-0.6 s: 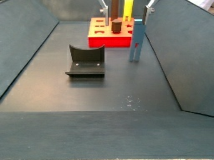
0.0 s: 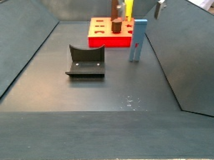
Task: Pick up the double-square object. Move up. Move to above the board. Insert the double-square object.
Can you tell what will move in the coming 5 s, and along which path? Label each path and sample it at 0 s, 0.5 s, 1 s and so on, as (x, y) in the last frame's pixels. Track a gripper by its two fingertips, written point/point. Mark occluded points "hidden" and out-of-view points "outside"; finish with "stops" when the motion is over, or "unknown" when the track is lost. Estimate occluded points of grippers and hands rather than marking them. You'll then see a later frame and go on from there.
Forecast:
blue double-square peg: (137, 40) (137, 40) (137, 40) (138, 40) (139, 40) (140, 40) (140, 39) (140, 36) (142, 27) (145, 16) (149, 5)
gripper: (125, 20)/(154, 19) (124, 14)/(151, 13) (130, 16)/(156, 15) (130, 21)/(155, 19) (129, 30)/(153, 28) (135, 31)/(146, 31) (136, 30)/(146, 29) (136, 30)/(146, 29) (138, 16)/(149, 16) outside outside

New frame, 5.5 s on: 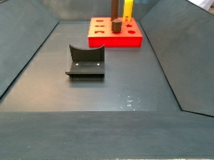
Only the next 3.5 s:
blue double-square peg: (141, 1) hidden hidden hidden (104, 5) (99, 7) (98, 10) (100, 10)

